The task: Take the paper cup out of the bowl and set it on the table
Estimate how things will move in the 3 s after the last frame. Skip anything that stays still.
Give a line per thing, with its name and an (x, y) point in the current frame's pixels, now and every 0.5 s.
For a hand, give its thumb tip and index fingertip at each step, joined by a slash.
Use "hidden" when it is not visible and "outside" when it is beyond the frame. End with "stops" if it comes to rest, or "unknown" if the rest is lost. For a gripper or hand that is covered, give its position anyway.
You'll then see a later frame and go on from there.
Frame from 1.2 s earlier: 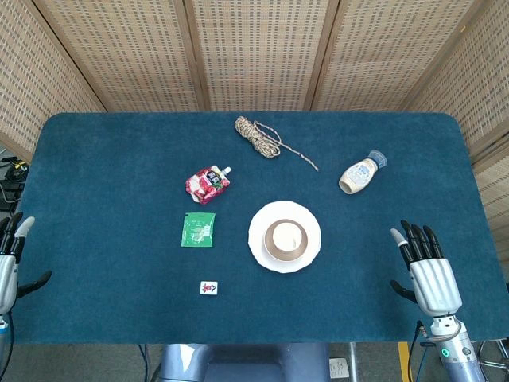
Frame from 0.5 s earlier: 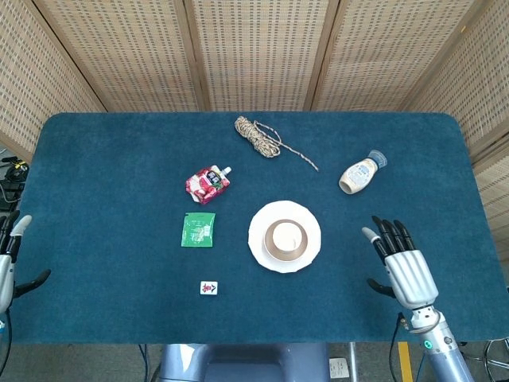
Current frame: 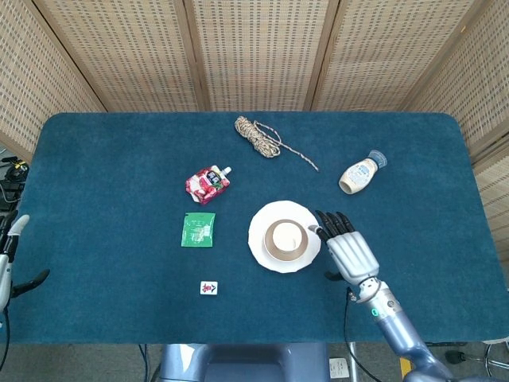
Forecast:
white paper cup: (287, 236) (287, 236) (288, 239) (287, 235) (324, 217) (359, 221) (364, 228)
right robot hand: (325, 274)/(310, 227) (290, 263)/(278, 219) (290, 258)/(278, 221) (290, 249)/(280, 216) (326, 231)/(322, 197) (359, 235)/(360, 200) (365, 242)/(365, 198)

